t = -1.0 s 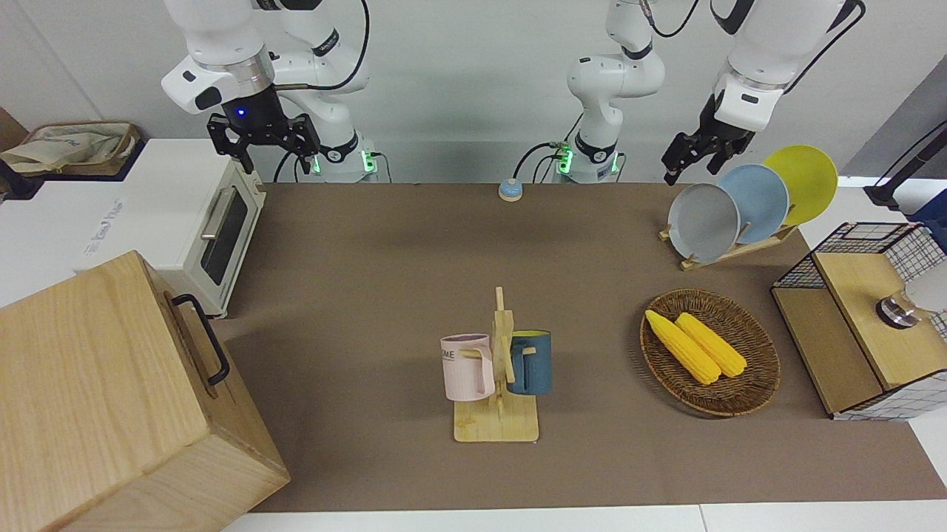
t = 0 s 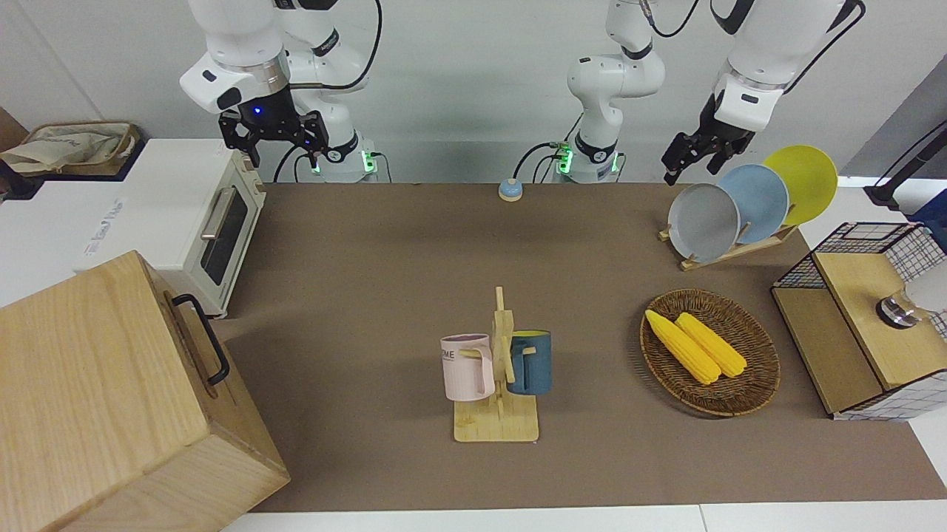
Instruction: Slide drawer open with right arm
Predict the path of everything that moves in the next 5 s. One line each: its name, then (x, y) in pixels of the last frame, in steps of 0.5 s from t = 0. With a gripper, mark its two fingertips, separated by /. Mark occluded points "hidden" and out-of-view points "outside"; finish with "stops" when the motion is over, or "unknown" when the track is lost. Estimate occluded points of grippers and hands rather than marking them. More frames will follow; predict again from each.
wooden drawer with black handle: (124, 393) (124, 393) (124, 393) (124, 393) (124, 393) (124, 393) (124, 393) (124, 393) (124, 393) (126, 392) (151, 380)
left gripper: (256, 166)/(315, 166) (264, 165)/(323, 165) (294, 173)/(349, 185) (296, 194)/(338, 215) (296, 217)/(326, 245) (278, 246)/(302, 276) (250, 278)/(271, 307) (228, 300)/(250, 328) (180, 306)/(209, 343) (193, 330)/(200, 339) (223, 316)/(231, 327)

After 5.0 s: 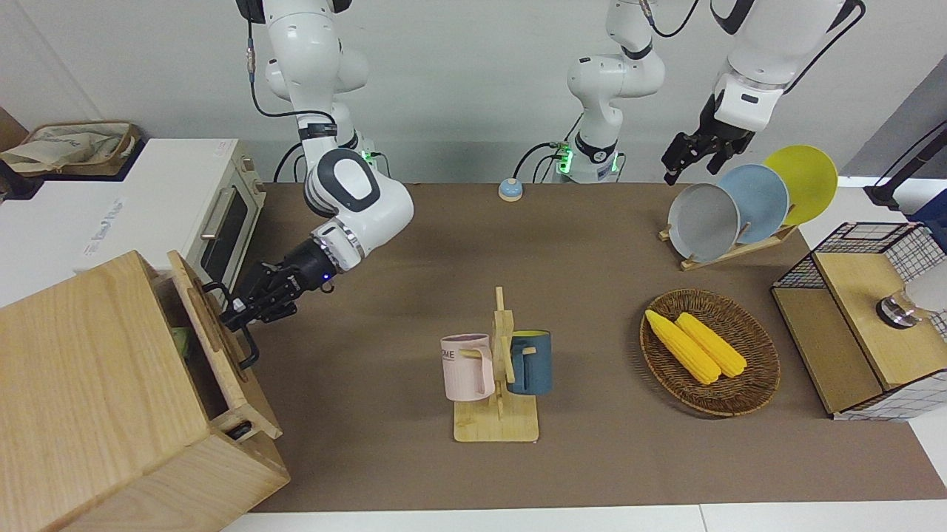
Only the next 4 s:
wooden drawer with black handle: (151, 380) (188, 360) (224, 341) (254, 325) (273, 314) stops
small green box: (172, 344) (210, 325) (249, 307) (281, 291) (302, 279) stops
left gripper: (223, 316)/(231, 327) (262, 295)/(269, 305) (301, 273)/(307, 283) (332, 255)/(338, 265) (350, 239)/(358, 252) (350, 224)/(366, 246) (370, 204)/(391, 236) (372, 199)/(396, 229) (340, 186)/(389, 199)

